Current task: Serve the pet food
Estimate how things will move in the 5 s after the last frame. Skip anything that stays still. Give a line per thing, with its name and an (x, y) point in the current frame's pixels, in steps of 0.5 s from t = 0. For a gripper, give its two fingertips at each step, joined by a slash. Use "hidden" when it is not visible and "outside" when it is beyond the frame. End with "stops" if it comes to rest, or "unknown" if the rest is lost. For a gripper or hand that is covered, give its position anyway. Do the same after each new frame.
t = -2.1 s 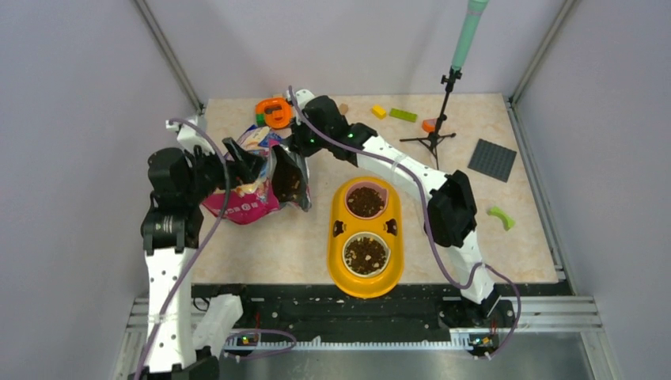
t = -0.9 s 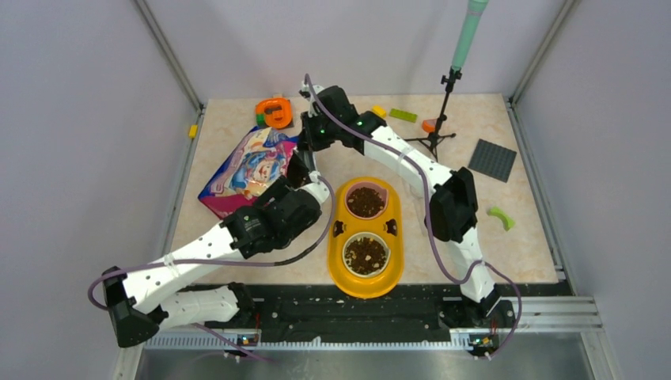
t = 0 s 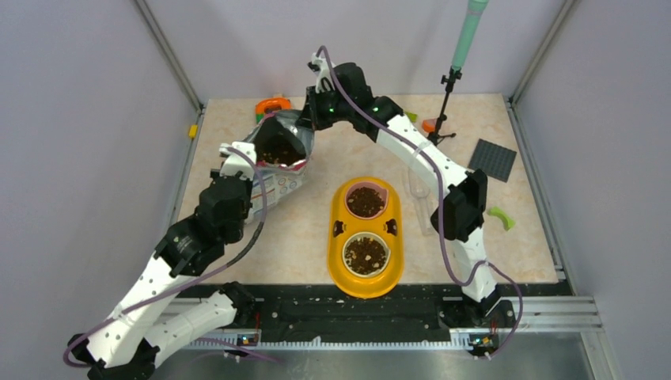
colorful pet food bag: (273, 170) (290, 179) (290, 181) (288, 183) (289, 182) (292, 178) stops
robot's left gripper: (235, 174)/(235, 174) (238, 174)/(238, 174) (238, 180)/(238, 180) (237, 182)/(237, 182) (235, 183)/(235, 183) (228, 170)/(228, 170) (227, 131)/(258, 140) (250, 137)/(282, 150) (274, 150)/(274, 150) (280, 135)/(305, 148) (299, 147)/(299, 147)
robot's right gripper: (298, 123)/(298, 123) (319, 111)/(339, 103) (339, 142)/(345, 122) (315, 143)/(314, 111) (309, 130)/(309, 130) (325, 116)/(326, 116) (329, 108)/(329, 107) (329, 107)/(329, 107) (331, 108)/(331, 108) (331, 108)/(331, 108) (336, 119)/(340, 98)

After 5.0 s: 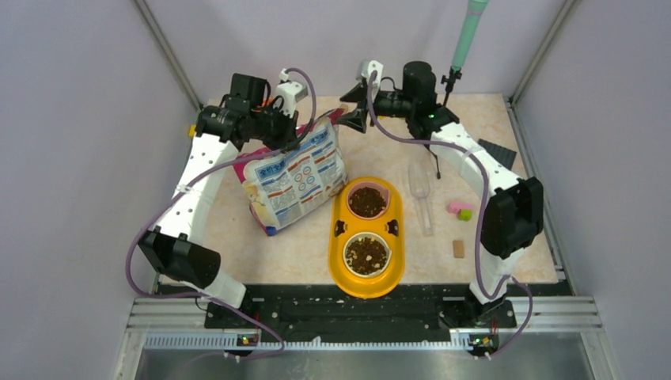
robot's left gripper: (298, 146)/(298, 146) (299, 151)/(299, 151) (291, 146)/(302, 153) (298, 132)/(311, 140) (304, 131)/(304, 131) (303, 131)/(303, 131) (294, 124)/(312, 132) (309, 127)/(313, 128) (295, 129)/(313, 136) (289, 141)/(293, 142) (274, 150)/(284, 153)
robot's right gripper: (335, 120)/(339, 101) (323, 132)/(324, 103) (314, 128)/(314, 128) (316, 129)/(316, 129) (324, 132)/(324, 114) (327, 125)/(327, 105) (319, 121)/(319, 121) stops

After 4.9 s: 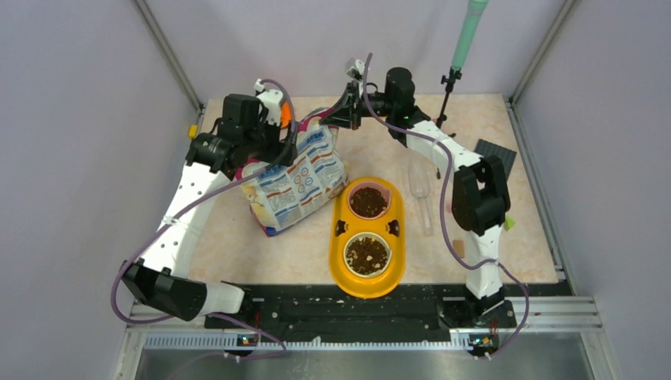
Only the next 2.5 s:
robot's left gripper: (268, 147)/(295, 154) (252, 154)/(275, 159) (242, 161)/(270, 167) (237, 162)/(270, 169) (234, 134)/(270, 142) (211, 117)/(249, 110)
robot's right gripper: (320, 121)/(320, 120) (321, 121)/(321, 121) (322, 122)/(322, 122) (322, 126)/(324, 117) (329, 126)/(340, 104) (391, 108)/(423, 90)

